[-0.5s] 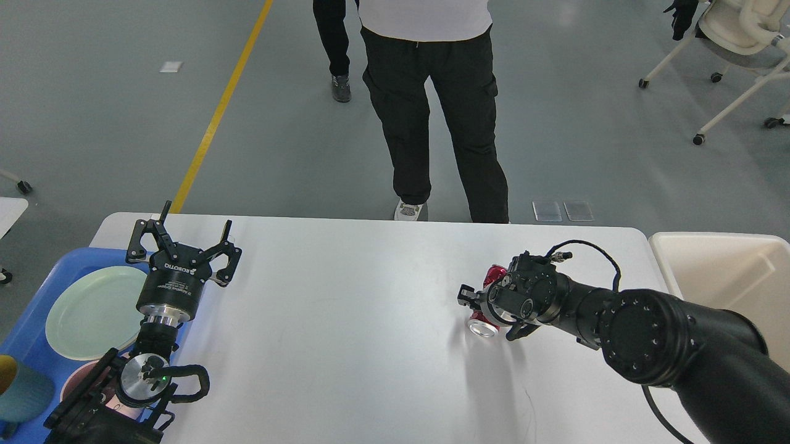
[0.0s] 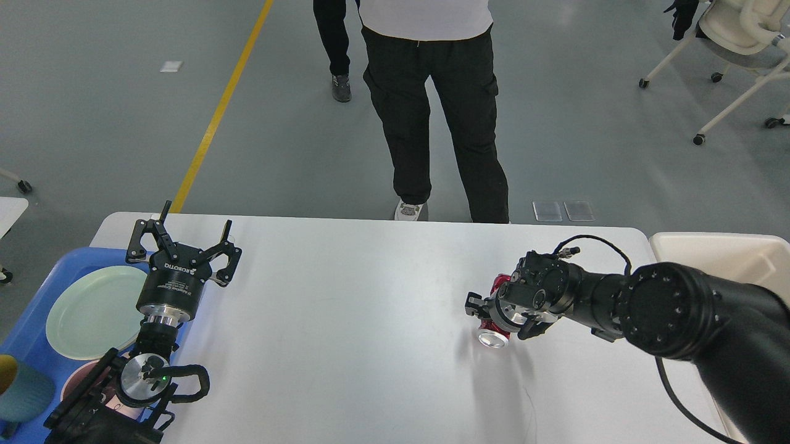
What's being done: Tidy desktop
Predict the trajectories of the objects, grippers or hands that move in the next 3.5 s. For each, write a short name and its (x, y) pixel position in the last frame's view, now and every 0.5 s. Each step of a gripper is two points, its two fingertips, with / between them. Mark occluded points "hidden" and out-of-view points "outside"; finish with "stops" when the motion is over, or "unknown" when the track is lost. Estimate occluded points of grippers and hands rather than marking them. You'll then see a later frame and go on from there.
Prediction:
crushed red can: (497, 312) (589, 295) (680, 279) (751, 320) (777, 379) (773, 395) (768, 421) (768, 439)
robot's right gripper: (491, 321)/(491, 321) (560, 305)/(560, 305) (630, 284)/(630, 284) (780, 321)/(780, 321) (778, 382)/(778, 382) (749, 374)/outside (759, 342)/outside (739, 226)/(706, 266)

